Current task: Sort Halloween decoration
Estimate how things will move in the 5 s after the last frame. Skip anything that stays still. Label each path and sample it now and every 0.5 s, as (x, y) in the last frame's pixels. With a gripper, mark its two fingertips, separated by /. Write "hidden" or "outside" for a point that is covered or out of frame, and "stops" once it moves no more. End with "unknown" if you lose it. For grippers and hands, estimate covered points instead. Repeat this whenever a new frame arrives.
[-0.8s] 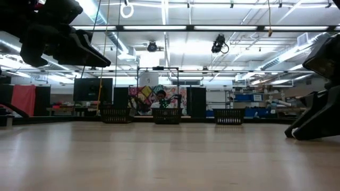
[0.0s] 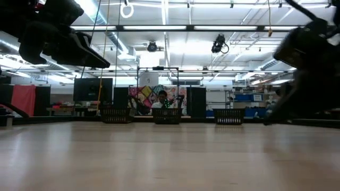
small dark Halloween decoration: (267, 123) (203, 95) (190, 94) (210, 101) hidden hidden hidden hidden hidden hidden hidden
robot's left gripper: (107, 65)/(105, 65) (101, 75)/(99, 76) (97, 83)/(94, 84) (97, 83)/(94, 84) (97, 83)/(94, 84) (97, 83)/(94, 84) (98, 59)/(96, 59) (96, 33)/(95, 33) (86, 41)/(86, 40) (80, 37)/(79, 37) (78, 28)/(77, 27)
robot's right gripper: (269, 121)/(266, 122) (198, 93)/(198, 95) (187, 93)/(189, 93) (208, 101)/(210, 101) (227, 97)/(229, 97) (223, 95)/(228, 97) (233, 72)/(237, 75) (246, 57)/(249, 61) (257, 47)/(259, 51) (257, 51)/(259, 55) (260, 42)/(262, 45)

